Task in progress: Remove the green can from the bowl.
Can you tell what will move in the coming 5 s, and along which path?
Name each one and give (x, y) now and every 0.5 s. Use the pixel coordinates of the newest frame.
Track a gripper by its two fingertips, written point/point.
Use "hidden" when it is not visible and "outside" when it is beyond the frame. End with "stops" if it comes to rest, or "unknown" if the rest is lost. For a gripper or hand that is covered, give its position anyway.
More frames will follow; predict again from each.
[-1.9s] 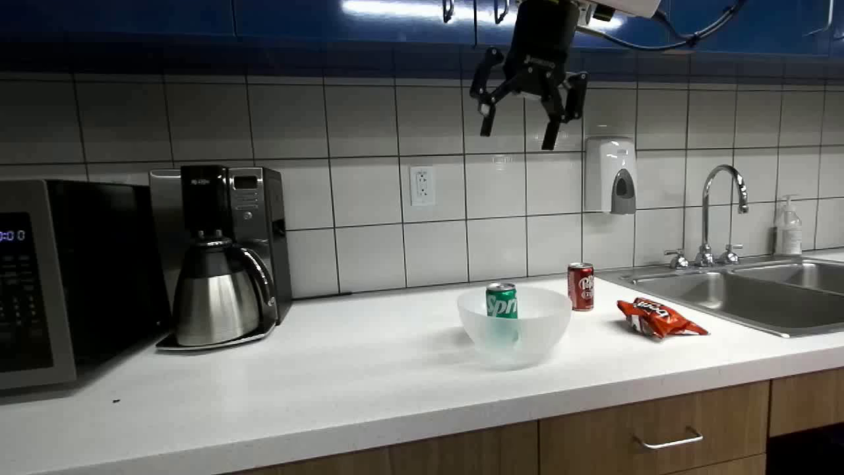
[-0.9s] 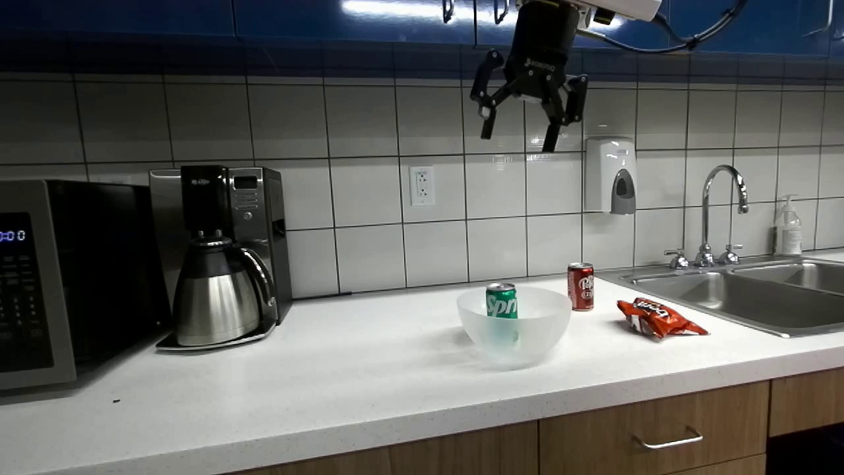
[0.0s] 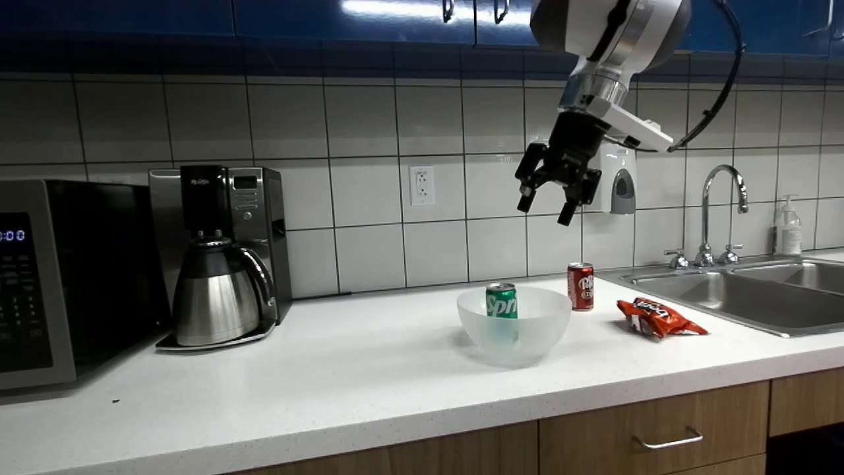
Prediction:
gripper: (561, 224)/(525, 214) (526, 242)/(494, 233) (512, 255)/(485, 254) (508, 260)/(484, 264) (513, 278)/(491, 284) (509, 284)/(487, 290) (508, 292)/(486, 299) (511, 296)/(490, 304) (511, 298)/(491, 307) (509, 304)/(495, 310) (505, 296)/(490, 302)

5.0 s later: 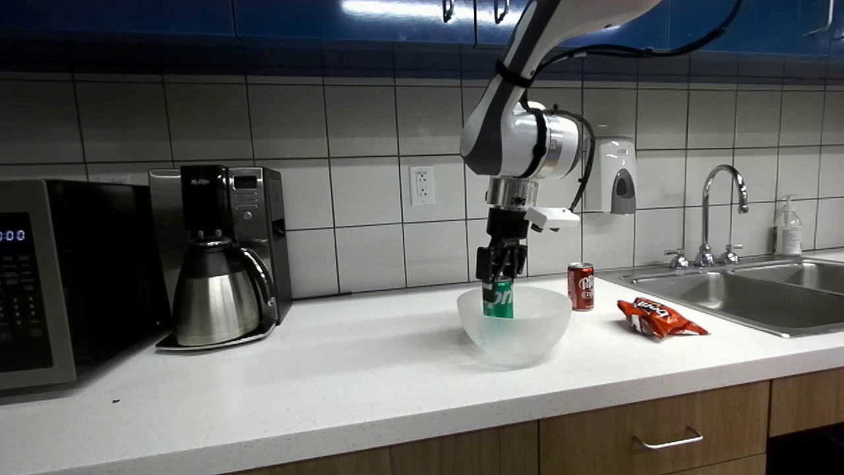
green Sprite can: (498, 307) (489, 269) (500, 251) (518, 242) (543, 249) (561, 263) (569, 277) (576, 287) (583, 296) (590, 304) (594, 307)
gripper: (505, 296)/(490, 302) (494, 262)/(479, 266) (503, 244)/(487, 246) (526, 236)/(509, 239) (553, 238)/(536, 241) (568, 258)/(551, 261) (578, 270)/(560, 273) (584, 279)/(566, 283) (591, 287)/(573, 292) (598, 295)/(579, 300) (605, 287)/(575, 294)

